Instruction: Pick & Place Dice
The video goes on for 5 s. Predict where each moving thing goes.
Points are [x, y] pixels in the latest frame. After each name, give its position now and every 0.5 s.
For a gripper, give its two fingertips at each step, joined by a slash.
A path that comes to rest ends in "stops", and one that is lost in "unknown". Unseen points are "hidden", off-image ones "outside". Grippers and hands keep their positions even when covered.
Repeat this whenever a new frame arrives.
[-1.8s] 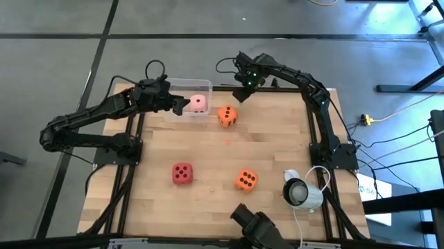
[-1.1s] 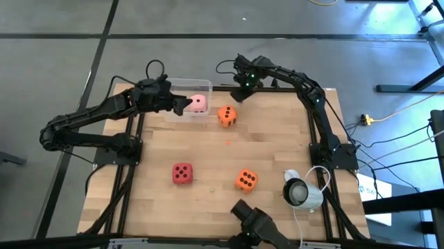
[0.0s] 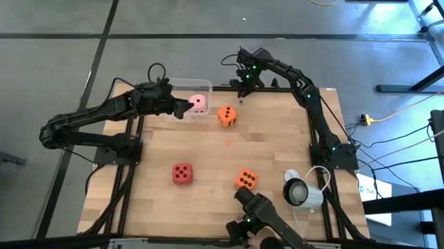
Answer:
robot's left gripper: [188, 101]/[193, 104] [188, 101]/[193, 104] [189, 103]/[194, 106] [182, 101]/[185, 104] [179, 109]/[182, 114] [191, 130]/[191, 137] [190, 138]/[190, 146] [189, 137]/[190, 145] [189, 137]/[190, 145] [191, 134]/[192, 141] [191, 134]/[192, 142]
robot's right gripper: [239, 98]/[243, 98] [241, 99]/[247, 99] [240, 102]/[245, 102] [237, 91]/[239, 89] [265, 84]/[268, 82] [272, 126]/[275, 122] [259, 154]/[261, 145] [252, 179]/[248, 167] [252, 189]/[245, 178] [250, 187]/[244, 176] [256, 185]/[251, 175]

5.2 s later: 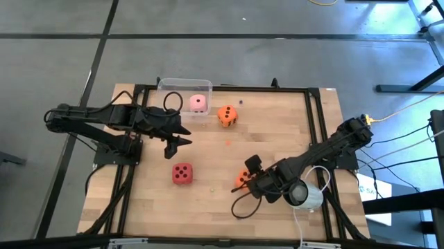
orange die: [245, 181] [240, 181] [232, 181] [230, 181] [231, 176] [231, 170] [230, 164] [229, 159] [227, 157] [227, 158] [229, 161]
robot's left gripper: [191, 134]/[192, 142] [191, 134]/[191, 142] [190, 135]/[190, 142] [189, 135]/[190, 142] [188, 134]/[188, 142] [186, 133]/[187, 140] [197, 138]/[198, 146] [211, 148]/[212, 155] [213, 153]/[213, 161] [219, 158]/[217, 169] [218, 156]/[217, 168]
robot's right gripper: [257, 185]/[251, 175] [252, 187]/[244, 178] [241, 188]/[237, 180] [238, 187]/[236, 182] [236, 182]/[236, 177] [237, 172]/[238, 172] [236, 160]/[236, 159] [235, 155]/[235, 155] [235, 151]/[235, 151] [232, 153]/[232, 153] [237, 157]/[237, 157]

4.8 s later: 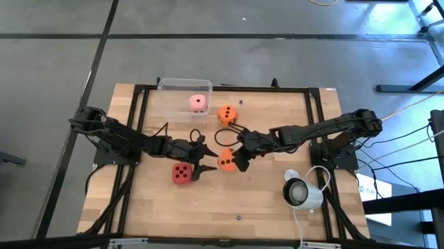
orange die: [228, 160] [230, 162] [232, 163] [234, 164] [235, 164] [236, 163] [236, 163] [236, 163] [234, 164] stops
robot's left gripper: [219, 158]/[217, 169] [216, 157]/[216, 168] [215, 159]/[215, 169] [219, 162]/[219, 172] [227, 165]/[226, 177] [225, 163]/[226, 175] [225, 162]/[226, 174] [224, 162]/[226, 173] [224, 163]/[226, 174] [223, 162]/[225, 174] [227, 167]/[228, 178]
robot's right gripper: [233, 155]/[233, 155] [235, 158]/[235, 158] [240, 154]/[240, 154] [239, 153]/[241, 151] [248, 156]/[249, 156] [251, 157]/[251, 157] [248, 161]/[249, 161] [248, 161]/[248, 161] [243, 165]/[243, 165] [240, 166]/[240, 166] [240, 171]/[240, 171]

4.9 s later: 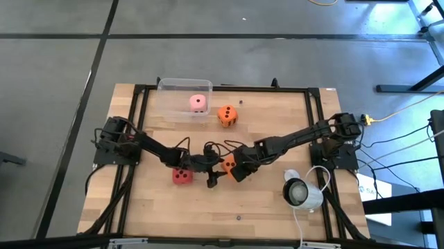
robot's left gripper: [226, 167]/[228, 178] [228, 169]/[229, 176] [228, 171]/[229, 175] [224, 165]/[224, 166] [222, 166]/[222, 167] [221, 172]/[221, 172] [221, 172]/[221, 172] [222, 172]/[222, 172] [223, 174]/[223, 175] [223, 172]/[224, 179] [220, 168]/[221, 176]
robot's right gripper: [240, 171]/[240, 171] [241, 170]/[241, 170] [242, 169]/[242, 169] [241, 164]/[241, 164] [240, 163]/[240, 163] [238, 168]/[238, 168] [243, 171]/[244, 170] [245, 168]/[248, 165] [243, 166]/[243, 166] [240, 167]/[240, 167] [239, 169]/[239, 169]

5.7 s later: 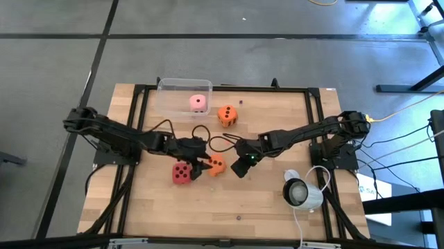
red die: [182, 174] [182, 174] [182, 174] [182, 174] [183, 173] [188, 170] [184, 172] [184, 172] [185, 170] [186, 167] [187, 162]
robot's left gripper: [211, 160]/[212, 168] [192, 166]/[192, 174] [176, 174]/[177, 184] [182, 172]/[183, 185] [185, 170]/[186, 182] [187, 167]/[190, 178] [179, 169]/[180, 180] [180, 168]/[181, 179] [180, 171]/[180, 175] [184, 173]/[185, 177] [186, 163]/[187, 165]
robot's right gripper: [238, 167]/[238, 167] [238, 166]/[238, 166] [238, 165]/[238, 165] [238, 164]/[238, 164] [243, 165]/[243, 165] [244, 168]/[244, 168] [244, 168]/[244, 168] [244, 168]/[244, 168] [244, 168]/[244, 168] [246, 162]/[246, 162] [250, 154]/[250, 154]

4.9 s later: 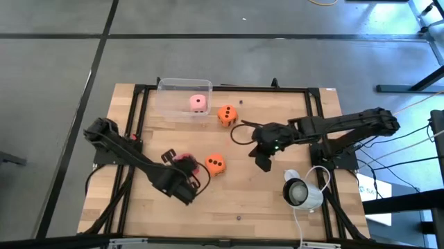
red die: [187, 165] [187, 140] [187, 110] [186, 93] [182, 99] [177, 99] [174, 103] [175, 106] stops
robot's left gripper: [186, 166]/[187, 168] [189, 145]/[189, 145] [183, 100]/[183, 100] [184, 89]/[184, 89] [182, 94]/[182, 94] [174, 94]/[174, 94] [175, 101]/[175, 101] [176, 103]/[178, 104] [175, 95]/[181, 101] [199, 132]/[201, 138] [197, 162]/[201, 168]
robot's right gripper: [249, 156]/[249, 156] [256, 151]/[256, 151] [257, 147]/[257, 147] [258, 145]/[258, 145] [261, 143]/[261, 143] [261, 143]/[261, 143] [259, 140]/[259, 140] [259, 139]/[259, 139] [259, 139]/[259, 139] [262, 137]/[262, 137] [266, 135]/[266, 135]

